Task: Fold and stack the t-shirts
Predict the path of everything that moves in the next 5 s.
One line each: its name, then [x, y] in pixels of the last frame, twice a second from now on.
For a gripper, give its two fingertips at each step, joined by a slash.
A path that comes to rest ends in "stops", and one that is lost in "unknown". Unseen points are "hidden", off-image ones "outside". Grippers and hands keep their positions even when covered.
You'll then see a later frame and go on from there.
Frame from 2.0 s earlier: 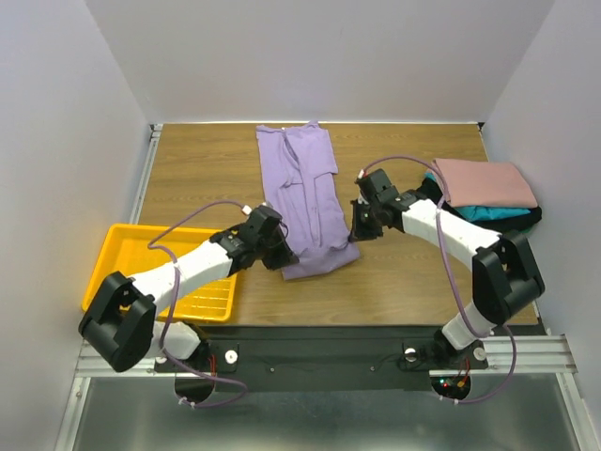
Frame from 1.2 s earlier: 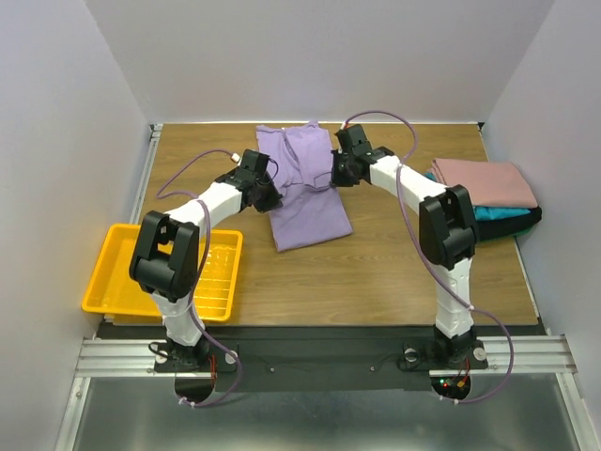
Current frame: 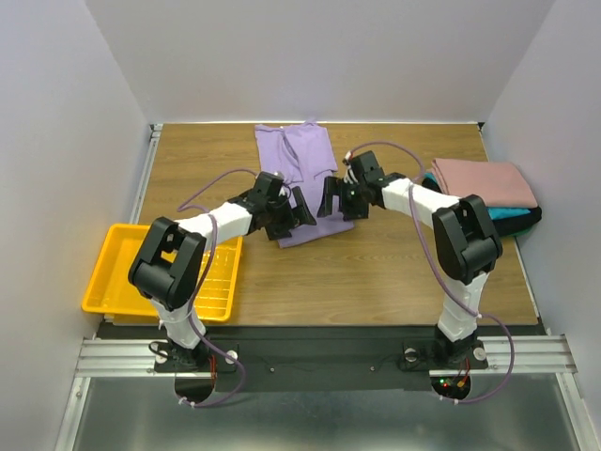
lavender t-shirt: [303, 184] [309, 210] [313, 225] stops
robot's left gripper: [292, 233]/[316, 222] [293, 274]/[317, 264] [283, 264]/[308, 255] [251, 223]/[276, 208] [243, 221]/[268, 206] [243, 221]/[267, 206] [242, 220]/[267, 205] [240, 220]/[264, 205] [241, 220]/[264, 205] [238, 221]/[262, 206] [242, 211]/[265, 196]
robot's right gripper: [317, 216]/[341, 219] [332, 263]/[356, 268] [332, 243]/[357, 249] [343, 186]/[356, 189] [343, 184]/[349, 186] [345, 185]/[345, 185] [340, 182]/[340, 182] [326, 185]/[326, 185] [297, 188]/[297, 188] [277, 192]/[279, 192] [263, 190]/[288, 192]

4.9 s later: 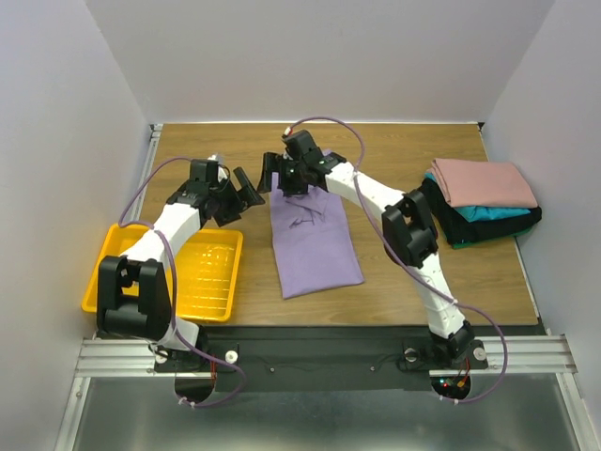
robot's left gripper: [240, 216]/[264, 201] [286, 176]/[309, 166] [294, 187]/[313, 182] [304, 191]/[304, 191] [296, 181]/[296, 181] [291, 174]/[291, 174] [276, 168]/[276, 168] [270, 167]/[270, 167] [247, 160]/[259, 153] [248, 158]/[270, 146] [264, 153]/[271, 150]
robot's right gripper: [258, 192]/[282, 194] [315, 174]/[341, 179] [315, 180]/[338, 185] [314, 183]/[330, 187] [315, 184]/[324, 186] [309, 186]/[315, 188] [304, 197]/[304, 197] [287, 198]/[288, 198] [271, 212]/[286, 211] [276, 185]/[300, 185] [287, 174]/[310, 176]

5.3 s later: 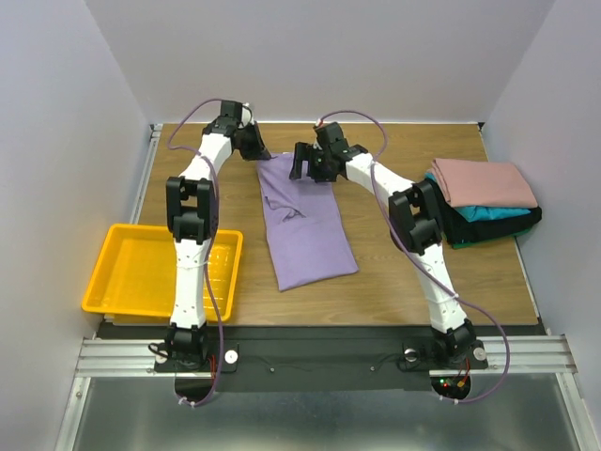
robot's left gripper: [270, 156]/[270, 156] [277, 163]/[277, 163] [286, 164]/[286, 164] [251, 131]/[277, 122] [263, 278]/[290, 269] [262, 301]/[279, 294] [277, 292]/[277, 292] [279, 271]/[279, 271] [270, 273]/[275, 272] [267, 287]/[276, 284] [280, 288]/[280, 288]
robot's right gripper: [290, 178]/[313, 180] [298, 183]/[323, 187] [306, 190]/[331, 194] [311, 171]/[337, 173] [328, 283]/[354, 282] [336, 295]/[354, 297] [341, 292]/[341, 293] [337, 273]/[337, 273] [334, 261]/[334, 261] [336, 265]/[336, 265] [344, 270]/[344, 270]

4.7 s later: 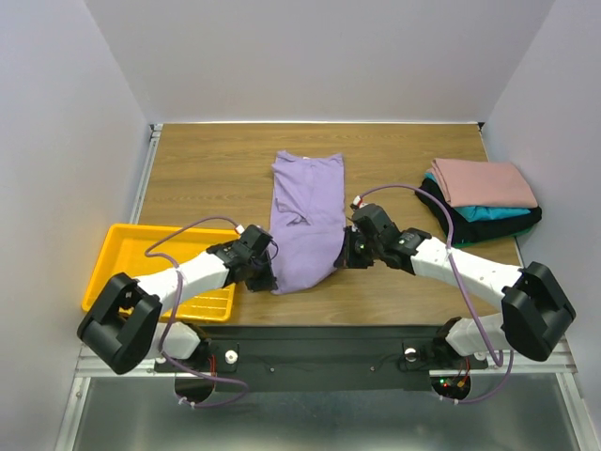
lavender t-shirt: [307, 221] [309, 231] [309, 212] [316, 205] [311, 198] [306, 195] [305, 195] [306, 197] [318, 244] stops
robot's left gripper: [276, 286]/[276, 286] [286, 287]/[286, 287] [291, 238]/[291, 238] [289, 197]/[289, 197] [273, 177]/[273, 177] [255, 168]/[277, 153] [267, 162]/[290, 148] [276, 183]/[297, 171] [283, 224]/[307, 215] [255, 202]/[282, 192] [234, 223]/[263, 210]
robot's right gripper: [336, 265]/[336, 265] [350, 262]/[350, 262] [350, 210]/[350, 210] [350, 171]/[350, 171] [335, 156]/[335, 156] [310, 154]/[337, 154] [297, 150]/[321, 153] [304, 179]/[327, 184] [323, 224]/[349, 228] [334, 225]/[361, 225] [332, 239]/[345, 237]

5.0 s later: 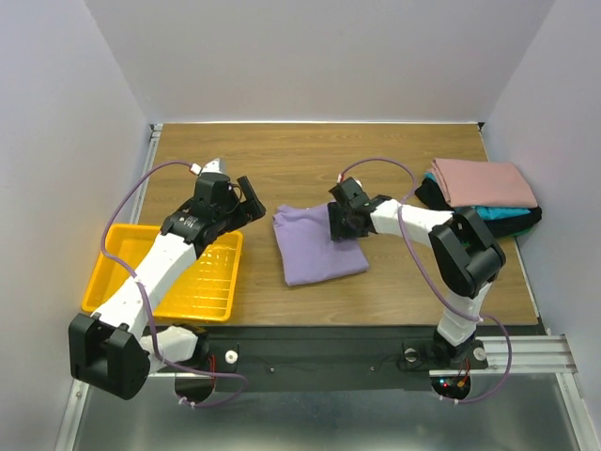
lavender t-shirt: [318, 244] [338, 234] [418, 200] [459, 166] [468, 152] [462, 150] [476, 165] [487, 176] [489, 182] stops
robot's left gripper: [235, 222]/[263, 210] [226, 223]/[254, 209] [217, 222]/[244, 207] [207, 222]/[234, 205] [206, 223]/[232, 205] [206, 223]/[232, 206] [208, 226]/[233, 208] [206, 226]/[231, 208] [205, 226]/[230, 208] [194, 206]/[219, 187] [167, 200]/[193, 177]
robot's right gripper: [331, 239]/[348, 237] [359, 223]/[363, 222] [435, 180]/[438, 179] [474, 136]/[478, 134] [482, 125]/[486, 124] [473, 125]/[478, 124] [490, 134]/[495, 133] [509, 157]/[515, 155] [491, 152]/[527, 147] [459, 142]/[492, 153] [441, 178]/[470, 189]

